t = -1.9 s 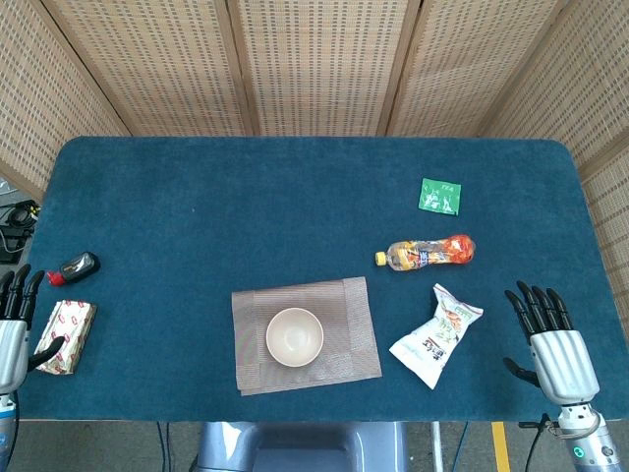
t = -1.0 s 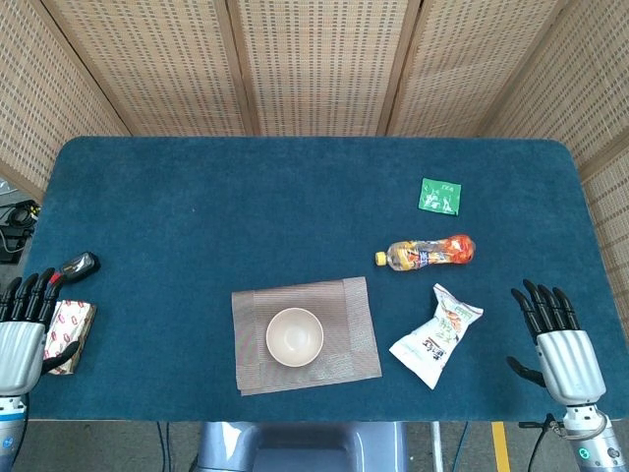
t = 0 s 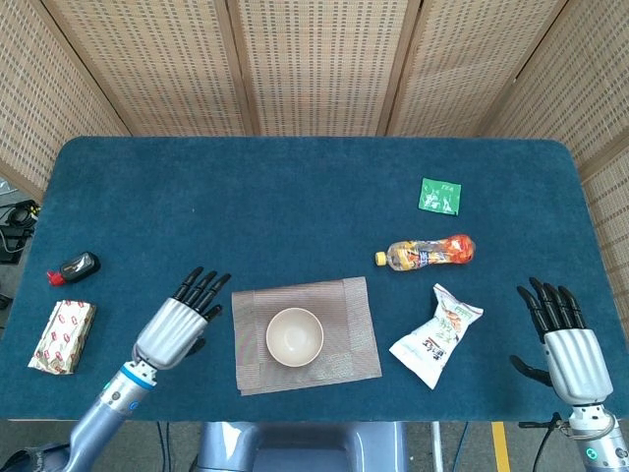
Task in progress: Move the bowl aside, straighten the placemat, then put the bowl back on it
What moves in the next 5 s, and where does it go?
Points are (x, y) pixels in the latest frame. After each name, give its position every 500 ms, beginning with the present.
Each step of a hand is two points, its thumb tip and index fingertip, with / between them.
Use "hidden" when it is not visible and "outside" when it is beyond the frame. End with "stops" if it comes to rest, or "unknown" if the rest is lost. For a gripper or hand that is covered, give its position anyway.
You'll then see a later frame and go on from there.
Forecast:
beige bowl: (295, 337) (295, 337) (296, 337) (300, 337) (285, 327) (215, 274) (166, 260) (142, 263) (141, 267) stops
left robot hand: (203, 340)/(220, 308) (243, 347)/(259, 325) (271, 351)/(284, 333) (280, 349)/(291, 333) (270, 339)/(281, 323) (200, 289)/(210, 272) (152, 277)/(161, 258) (128, 284)/(137, 261) (120, 300)/(132, 258) (131, 303)/(145, 252) (201, 348)/(217, 319)

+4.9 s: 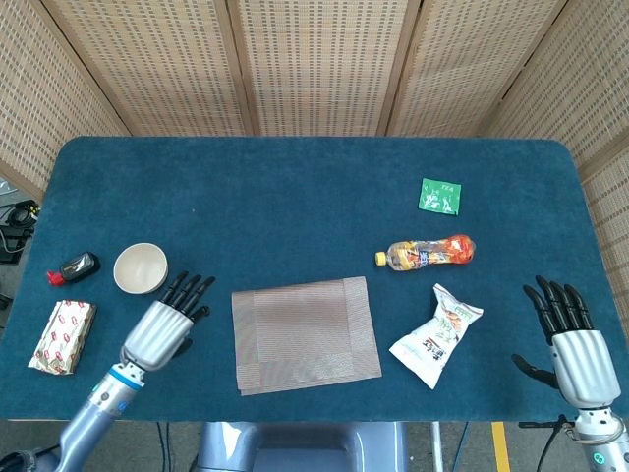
brown woven placemat: (306, 335) (306, 335) (306, 335) (306, 335) (306, 334) (307, 334) (307, 333) (305, 332) (301, 326) (294, 292) (295, 289)
left robot hand: (191, 341)/(207, 310) (242, 374)/(255, 355) (249, 384)/(262, 369) (252, 382)/(263, 366) (253, 383)/(265, 369) (252, 382)/(263, 368) (249, 380)/(260, 364) (242, 343)/(252, 326) (223, 264)/(230, 245) (213, 221)/(219, 188) (196, 224)/(207, 159)
right robot hand: (513, 356)/(524, 287) (514, 356)/(527, 286) (517, 356)/(530, 286) (517, 356)/(530, 286) (517, 356)/(530, 286) (516, 356)/(529, 286) (516, 356)/(529, 286) (518, 354)/(531, 284) (523, 349)/(539, 280) (527, 343)/(544, 274) (522, 344)/(536, 274)

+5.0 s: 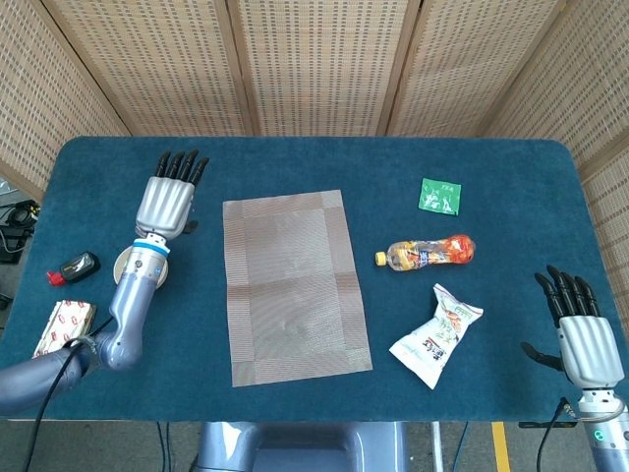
white snack bag: (435, 336) (435, 336) (435, 336) (435, 336) (435, 336) (436, 337) (438, 338) (424, 325) (410, 267) (394, 228) (387, 218)
left robot hand: (196, 224)/(207, 159) (136, 279)/(139, 213) (94, 323)/(88, 256) (81, 337)/(69, 270) (81, 335)/(69, 270) (83, 334)/(70, 268) (83, 334)/(72, 268) (81, 332)/(69, 267) (76, 328)/(63, 266) (73, 327)/(61, 265) (71, 327)/(58, 265)
right robot hand: (522, 344)/(536, 274) (509, 353)/(515, 283) (497, 359)/(497, 291) (477, 363)/(463, 300) (457, 365)/(435, 311) (444, 365)/(424, 319) (439, 358)/(425, 314) (424, 342)/(408, 303) (409, 284)/(393, 243) (411, 237)/(397, 183) (413, 249)/(393, 190)

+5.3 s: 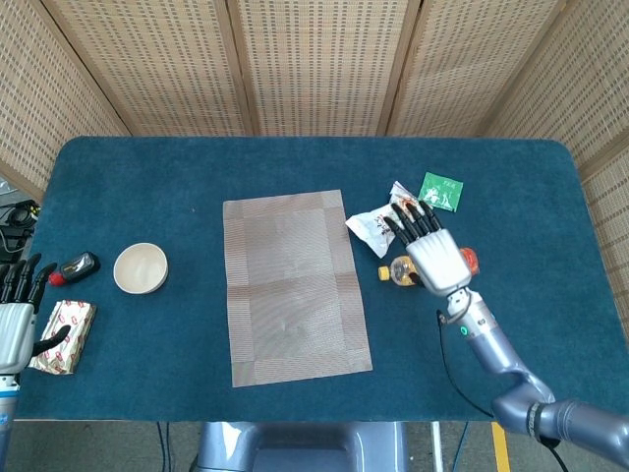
right robot hand: (411, 275)/(385, 218) (382, 355)/(345, 307) (366, 378)/(328, 331) (366, 378)/(329, 329) (365, 378)/(331, 330) (360, 373)/(328, 325) (353, 365)/(328, 329) (351, 358)/(342, 339) (352, 357)/(350, 347) (356, 358)/(354, 351) (373, 358)/(368, 350)

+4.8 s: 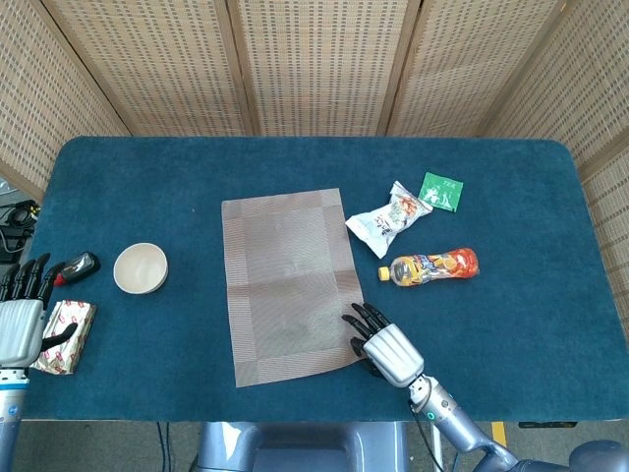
brown woven placemat: (295, 288) (309, 293) (329, 293) (356, 295) (368, 295) stops
orange drink bottle: (430, 267) (430, 267) (431, 267) (435, 272) (439, 278) stops
left robot hand: (77, 324)/(65, 264) (79, 325)/(69, 265) (80, 326)/(70, 265) (81, 326)/(71, 265) (83, 327)/(72, 265) (88, 327)/(78, 265) (114, 311)/(115, 250) (176, 293)/(193, 238) (214, 290)/(240, 241) (241, 293)/(266, 252) (260, 292)/(280, 262)
right robot hand: (362, 360)/(357, 353) (389, 354)/(385, 345) (427, 311)/(422, 300) (465, 283)/(460, 270) (488, 280)/(478, 243) (505, 303)/(509, 237) (519, 323)/(535, 257) (522, 322)/(544, 254) (524, 321)/(547, 252) (526, 319)/(551, 251) (529, 317)/(557, 249)

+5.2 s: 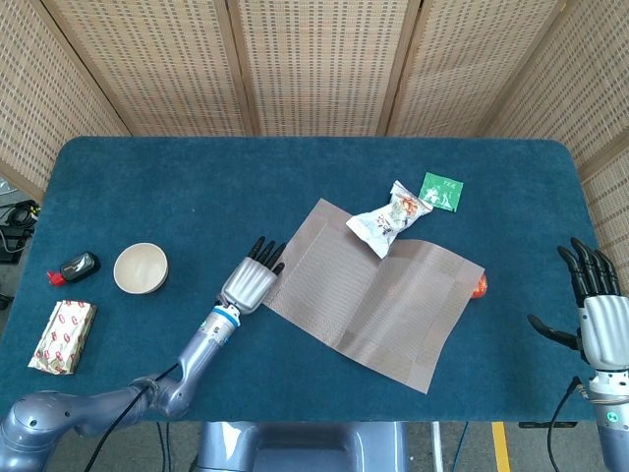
brown woven placemat: (368, 295) (369, 295) (365, 297) (341, 302) (323, 310) (319, 316) (316, 322) stops
left robot hand: (265, 291)/(283, 265) (274, 290)/(290, 273) (271, 293)/(283, 278) (244, 293)/(256, 278) (226, 321)/(238, 306) (228, 351)/(241, 336) (231, 371)/(244, 355) (210, 366)/(246, 328) (148, 345)/(172, 289) (94, 317)/(102, 263) (112, 305)/(117, 261)
right robot hand: (530, 317)/(559, 248) (527, 318)/(556, 249) (525, 319)/(553, 250) (521, 323)/(547, 254) (517, 329)/(541, 259) (517, 331)/(540, 261) (517, 331)/(541, 263) (516, 333)/(538, 265) (508, 339)/(526, 270) (504, 342)/(518, 273) (503, 342)/(517, 273)

